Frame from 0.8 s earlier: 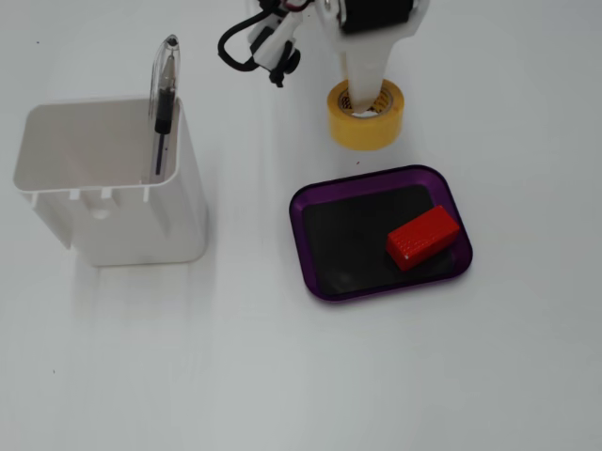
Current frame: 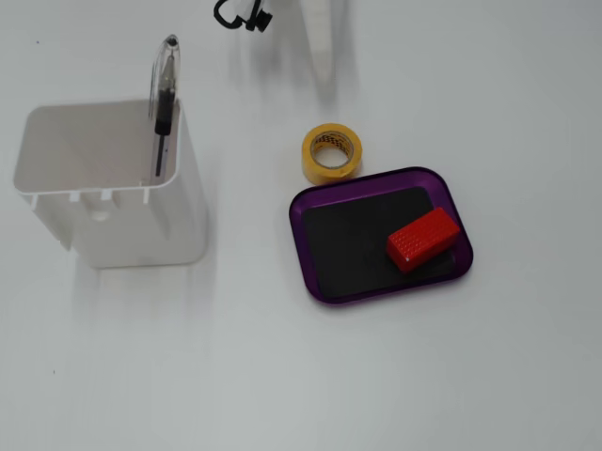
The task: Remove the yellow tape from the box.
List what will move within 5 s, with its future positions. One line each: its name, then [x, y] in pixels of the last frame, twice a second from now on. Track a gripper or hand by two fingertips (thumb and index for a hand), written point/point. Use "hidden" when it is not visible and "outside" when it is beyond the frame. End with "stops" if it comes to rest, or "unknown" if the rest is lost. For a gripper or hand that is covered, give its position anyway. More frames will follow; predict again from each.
yellow tape roll: [332, 153] [335, 152] [340, 179] [343, 197] [343, 197] [343, 197] [343, 197] [344, 193] [345, 188] [346, 182] [349, 172]
purple tray: [381, 234] [381, 234] [380, 232] [379, 231] [379, 231] [379, 231] [379, 231] [379, 229] [378, 227] [377, 225] [376, 222]
white robot gripper: [324, 81]/[324, 75] [323, 82]/[323, 77] [323, 83]/[323, 78] [323, 84]/[323, 78] [328, 83]/[328, 77] outside [355, 115]/[340, 97] [352, 132]/[341, 114] [348, 153]/[342, 136] [345, 174]/[343, 157] [347, 169]/[346, 157]
human hand: outside [372, 142]/[344, 148] [406, 134]/[369, 139] outside outside outside outside outside outside outside outside

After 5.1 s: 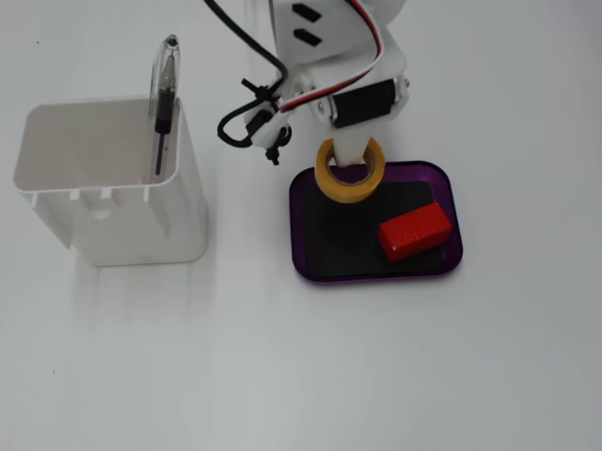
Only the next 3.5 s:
yellow tape roll: [350, 169] [321, 98] [311, 86] [297, 98] [294, 101] [292, 100] [282, 98] [277, 97]
white robot gripper: [347, 167]/[347, 156] [317, 99]/[319, 86] [310, 83]/[311, 73] [301, 98]/[302, 86] outside [289, 77]/[289, 70] [277, 74]/[277, 67] [277, 73]/[277, 67]

